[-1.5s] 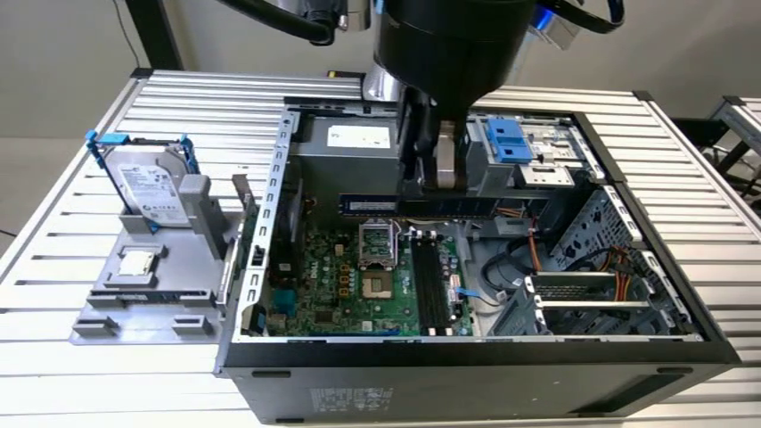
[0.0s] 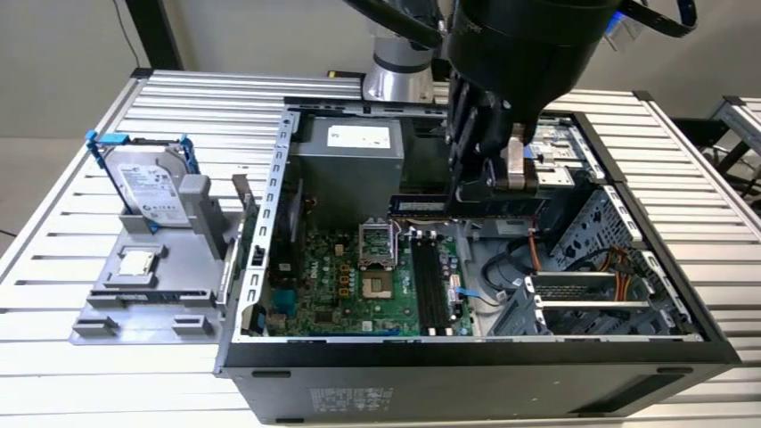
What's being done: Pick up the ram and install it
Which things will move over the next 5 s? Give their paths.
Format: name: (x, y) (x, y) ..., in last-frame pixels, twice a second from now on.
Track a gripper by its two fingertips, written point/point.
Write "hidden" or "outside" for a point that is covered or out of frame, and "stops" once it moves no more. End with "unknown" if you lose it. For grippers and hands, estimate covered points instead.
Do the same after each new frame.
RAM stick: (468, 206) (480, 206) (492, 206) (494, 206) (495, 206) (495, 202) (492, 193) (489, 184) (486, 174) (482, 164) (479, 155)
gripper: (454, 207)/(454, 207) (467, 208)/(467, 208) (479, 208)/(479, 208) (483, 208)/(483, 208) (483, 208)/(483, 208) (483, 206)/(483, 206) (480, 197)/(480, 197) (477, 187)/(477, 187) (475, 178)/(475, 178) (471, 167)/(471, 167) (468, 156)/(468, 156)

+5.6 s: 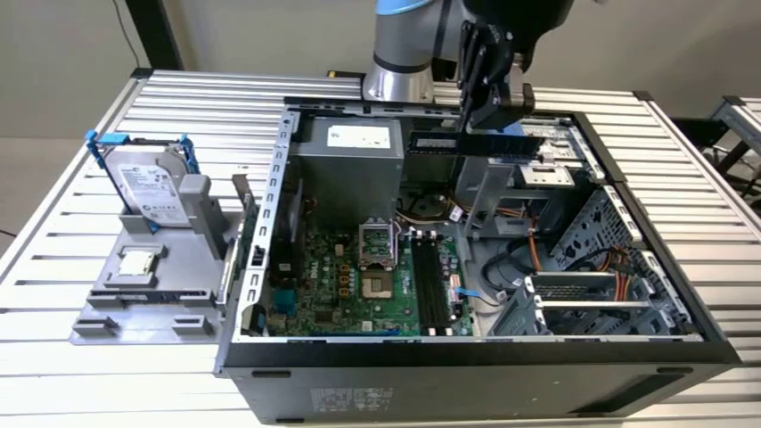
RAM stick: (477, 145) (475, 140) (473, 135) stops
gripper: (465, 146)/(465, 146) (463, 142)/(463, 142) (462, 137)/(462, 137) (460, 131)/(460, 131) stops

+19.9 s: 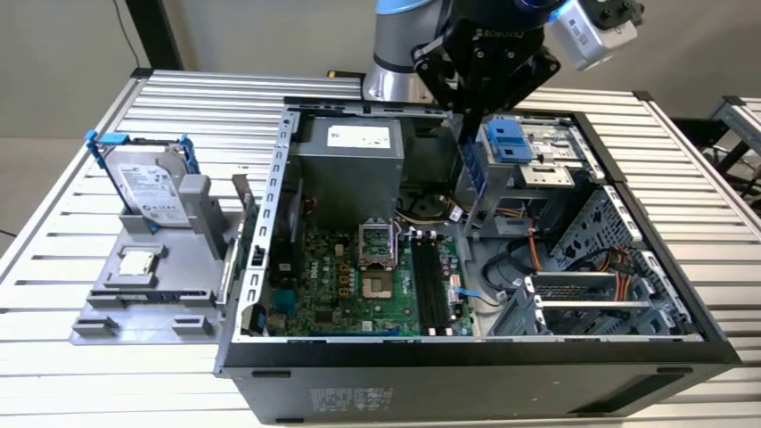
RAM stick: (467, 152) (466, 156) (465, 161) (464, 165) (463, 169) (462, 171) (461, 173) (461, 175) (460, 177) stops
gripper: (464, 140)/(464, 140) (463, 144)/(463, 144) (461, 149)/(461, 149) (459, 155)/(459, 155) (458, 158)/(458, 158) (458, 158)/(458, 158) (458, 160)/(458, 160) (458, 163)/(458, 163) (457, 165)/(457, 165) stops

